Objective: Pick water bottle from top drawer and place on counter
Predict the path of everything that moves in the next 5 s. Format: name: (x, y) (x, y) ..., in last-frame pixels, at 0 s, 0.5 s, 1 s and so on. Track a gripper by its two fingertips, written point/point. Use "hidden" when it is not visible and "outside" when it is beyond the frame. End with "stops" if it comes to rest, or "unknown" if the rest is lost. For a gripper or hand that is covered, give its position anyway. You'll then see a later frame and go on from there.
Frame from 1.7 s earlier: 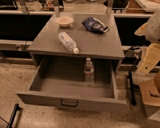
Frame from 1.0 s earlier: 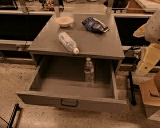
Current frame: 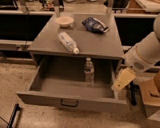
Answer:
clear water bottle with red-striped label: (89, 72) (89, 72) (89, 72) (89, 72) (89, 72) (89, 72) (89, 72) (89, 72) (75, 76) (72, 76) (71, 76)
robot gripper with yellow fingers: (114, 89)/(123, 57) (107, 89)/(118, 60) (99, 89)/(111, 62) (90, 88)/(103, 64) (85, 89)/(99, 68) (85, 85)/(100, 67) (82, 83)/(99, 66) (78, 81)/(96, 65) (77, 77)/(87, 68) (78, 74)/(82, 70) (76, 77)/(82, 67)

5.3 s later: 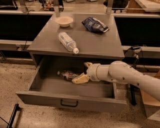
clear water bottle with red-striped label: (71, 76) (71, 76) (71, 76) (70, 77) (68, 79) (67, 79) (66, 79) (66, 79) (66, 79) (69, 76) (74, 69)
robot gripper with yellow fingers: (73, 81)/(84, 64) (71, 85)/(86, 62) (68, 87)/(82, 65) (67, 87)/(79, 67) (68, 82)/(74, 72) (67, 82)/(72, 73) (66, 81)/(70, 74) (66, 82)/(69, 75) (66, 82)/(69, 74) (69, 78)/(72, 71) (75, 71)/(78, 63)

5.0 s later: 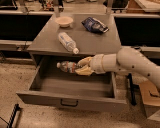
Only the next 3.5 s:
clear water bottle with red-striped label: (74, 69) (83, 62) (92, 52) (94, 41) (92, 35) (90, 34) (92, 39) (104, 39)
robot gripper with yellow fingers: (75, 71)/(78, 63) (84, 65)/(87, 56) (92, 54)/(95, 47) (95, 42)/(99, 36) (91, 36)/(95, 31) (87, 34)/(92, 30) (86, 37)/(91, 32) (80, 40)/(96, 27)

